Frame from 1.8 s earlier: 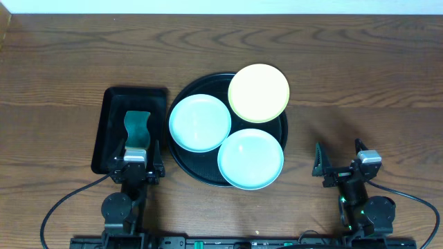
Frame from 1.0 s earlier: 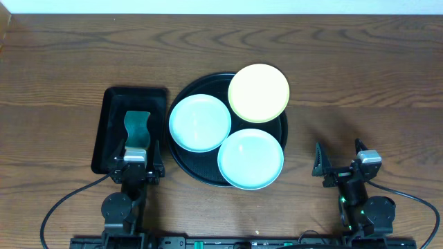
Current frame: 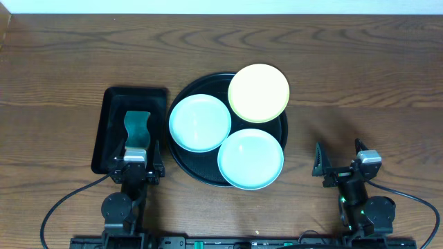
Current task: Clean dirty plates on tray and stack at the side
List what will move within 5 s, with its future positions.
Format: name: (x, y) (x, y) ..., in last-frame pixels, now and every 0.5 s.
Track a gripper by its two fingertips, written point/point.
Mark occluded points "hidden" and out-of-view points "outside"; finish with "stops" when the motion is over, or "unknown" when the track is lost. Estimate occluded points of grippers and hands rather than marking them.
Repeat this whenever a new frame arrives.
left gripper: (123, 140)/(157, 140) (123, 140)/(157, 140) (123, 140)/(157, 140) (120, 140)/(155, 140) (116, 135)/(153, 135) (106, 117)/(146, 115) (119, 97)/(159, 98) (108, 99)/(147, 97) (90, 105)/(126, 100) (86, 107)/(121, 102) (86, 108)/(121, 103)
right gripper: (318, 142)/(357, 139) (318, 142)/(357, 139) (318, 142)/(357, 139) (319, 141)/(358, 138) (326, 133)/(369, 128) (333, 79)/(376, 74) (316, 72)/(326, 59) (278, 85)/(281, 70) (236, 99)/(241, 85) (225, 111)/(231, 100) (221, 117)/(230, 111)

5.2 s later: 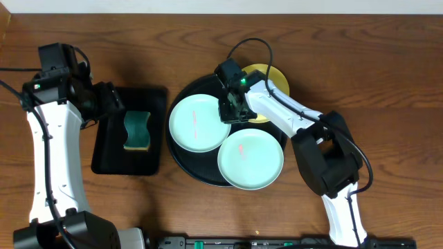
green and yellow sponge: (137, 131) (137, 131) (137, 131) (137, 131) (137, 132) (132, 120) (125, 111) (149, 105) (177, 113) (192, 116) (195, 114)
left gripper: (86, 108)/(121, 102) (90, 114)/(124, 109) (107, 117)/(138, 113) (119, 123)/(144, 120) (127, 131)/(145, 129) (124, 120)/(139, 118) (118, 112)/(134, 110) (142, 106)/(157, 104) (169, 114)/(184, 112) (184, 117)/(199, 116) (187, 115)/(202, 114)

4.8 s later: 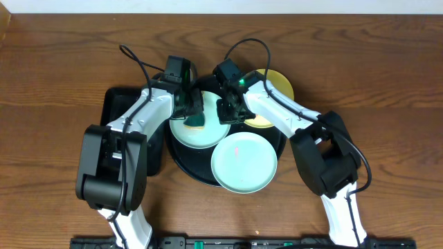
green and yellow sponge: (195, 111) (196, 118) (196, 123) (195, 127) (195, 130) (195, 130) (185, 122) (160, 113) (134, 110) stops
mint green plate: (200, 120) (200, 124) (200, 127) (200, 127) (200, 127) (200, 127) (200, 126) (199, 126) (201, 123) (205, 107) (203, 95)
mint green plate: (244, 163) (251, 157) (257, 153) stops
yellow plate: (263, 98) (258, 92) (253, 88) stops
left gripper: (186, 113)/(201, 111) (187, 119)/(203, 117) (188, 124)/(204, 122) (187, 128)/(203, 125) (187, 131)/(204, 127) (187, 130)/(204, 127) (179, 123)/(194, 120) (153, 115)/(169, 111) (127, 113)/(143, 108) stops
right gripper: (221, 118)/(228, 116) (221, 119)/(227, 117) (221, 119)/(227, 117) (221, 119)/(227, 117) (221, 119)/(227, 117) (221, 119)/(227, 117) (221, 119)/(227, 117) (221, 119)/(227, 117) (221, 116)/(227, 115) (220, 106)/(227, 104) (219, 102)/(224, 100)

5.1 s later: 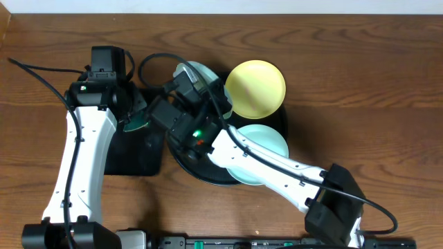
mint green plate: (203, 92) (207, 83) (228, 95) (310, 83) (316, 101) (321, 117) stops
mint green plate: (255, 154) (255, 154) (255, 154) (255, 154) (255, 154) (255, 154) (255, 154) (255, 154) (254, 154) (232, 143) (218, 142)
right gripper: (219, 101)/(224, 99) (223, 98)/(228, 95) (247, 90)/(253, 89) (343, 82)/(347, 84) (344, 102)/(349, 104) (344, 120)/(350, 122) (319, 114)/(326, 118) (288, 129)/(297, 131) (279, 144)/(286, 143) (258, 136)/(264, 135) (242, 136)/(248, 136)

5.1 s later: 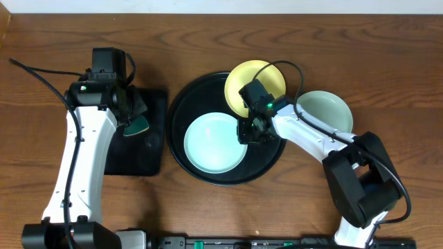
green and yellow sponge: (132, 115) (154, 116) (186, 129) (202, 138) (214, 141) (213, 141) (206, 136) (213, 135) (197, 142) (215, 136) (179, 105)
left gripper: (125, 117)/(141, 112) (147, 118)/(163, 113) (178, 129)/(194, 126) (195, 138)/(210, 135) (206, 141)/(221, 140) (204, 141)/(220, 139) (198, 136)/(214, 134) (205, 136)/(221, 135) (190, 142)/(206, 140) (207, 136)/(222, 135) (172, 106)/(187, 104)

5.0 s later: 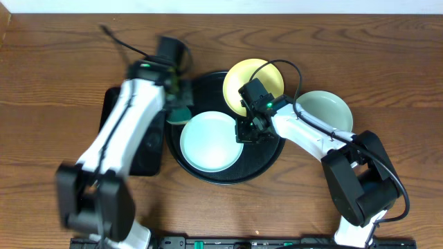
green and yellow sponge: (179, 105) (158, 107) (138, 109) stops
mint green plate: (212, 141) (212, 141) (212, 141) (218, 126) (225, 110) (223, 87) (227, 93) (226, 115) (291, 101) (322, 110) (320, 118)
left gripper: (172, 106)/(187, 104) (151, 108)/(166, 104) (130, 110)/(146, 105) stops
right gripper: (237, 137)/(242, 136) (236, 137)/(242, 136) (236, 136)/(242, 136) (239, 127)/(245, 126) (242, 119)/(248, 116) (239, 102)/(245, 100) (243, 108)/(249, 105) (248, 118)/(254, 118) (320, 104)/(325, 105) (347, 115)/(351, 117) (342, 122)/(347, 124)

